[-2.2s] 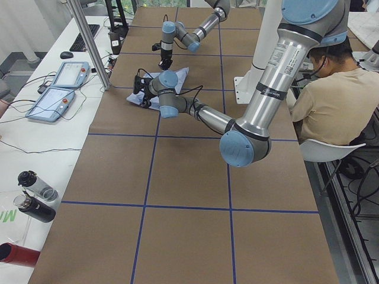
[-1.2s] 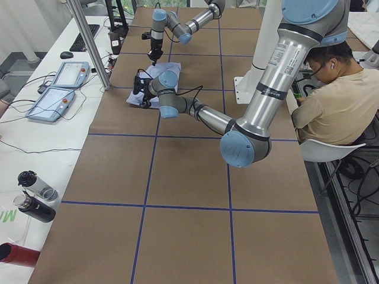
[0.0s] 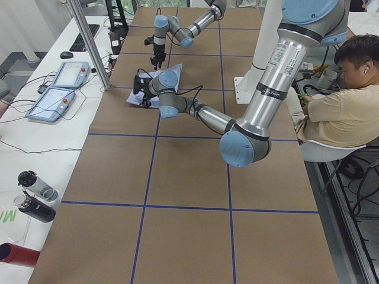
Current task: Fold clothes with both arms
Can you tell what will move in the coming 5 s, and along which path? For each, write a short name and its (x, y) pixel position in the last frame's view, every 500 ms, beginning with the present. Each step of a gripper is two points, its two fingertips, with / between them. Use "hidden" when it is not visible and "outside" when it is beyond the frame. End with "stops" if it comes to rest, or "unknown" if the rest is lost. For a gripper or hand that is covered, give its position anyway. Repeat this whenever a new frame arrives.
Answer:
light blue shirt: (157, 88) (157, 88) (157, 88) (157, 88) (157, 88) (157, 87) (156, 86) (153, 85) (150, 84) stops
robot's left gripper: (141, 104)/(142, 89) (141, 104)/(142, 89) (141, 104)/(142, 89) (141, 104)/(142, 89) (141, 104)/(142, 89) (141, 104)/(142, 88) (141, 104)/(142, 89) (141, 105)/(142, 90) (141, 106)/(142, 91) (146, 105)/(145, 89) (164, 102)/(160, 88)
robot's right gripper: (156, 70)/(160, 68) (158, 72)/(161, 70) (158, 72)/(161, 71) (157, 73)/(160, 71) (157, 73)/(159, 72) (158, 72)/(158, 72) (151, 67)/(151, 67) (145, 63)/(145, 63) (140, 64)/(140, 64) stops

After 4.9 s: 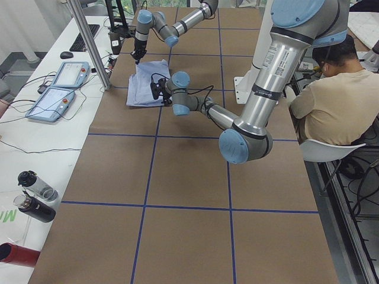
light blue shirt: (149, 84) (149, 84) (149, 84) (149, 84) (150, 84) (151, 84) (153, 84) (156, 85) (158, 86) stops
robot's left gripper: (162, 102)/(159, 88) (173, 102)/(170, 90) (172, 102)/(169, 93) (171, 102)/(169, 95) (170, 97)/(170, 97) (172, 92)/(172, 92) (179, 88)/(179, 87) (184, 85)/(184, 85) (185, 84)/(185, 83) (189, 86)/(186, 75) (191, 90)/(189, 76)
robot's right gripper: (138, 64)/(138, 64) (137, 66)/(137, 65) (137, 66)/(137, 66) (137, 66)/(137, 66) (137, 67)/(137, 67) (137, 67)/(137, 67) (137, 69)/(137, 69) (137, 72)/(137, 72) (139, 75)/(139, 75) (135, 76)/(137, 75) (130, 71)/(139, 68)

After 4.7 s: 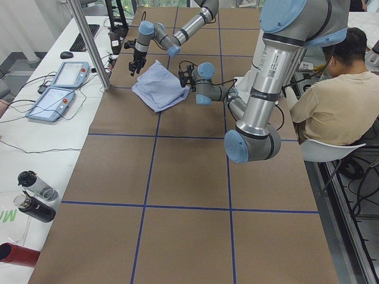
robot's left gripper: (191, 87)/(188, 73) (191, 92)/(189, 77) (185, 102)/(187, 88) (171, 120)/(178, 107) (165, 143)/(175, 131) (167, 160)/(178, 145) (171, 169)/(182, 153) (163, 175)/(174, 158) (158, 178)/(169, 161) (157, 175)/(168, 159) (159, 173)/(170, 156)
robot's right gripper: (133, 76)/(138, 74) (132, 67)/(142, 63) (148, 54)/(155, 50) (167, 39)/(171, 33) (179, 23)/(180, 17) (188, 15)/(188, 10) (192, 14)/(192, 8) (193, 11)/(194, 6) stops

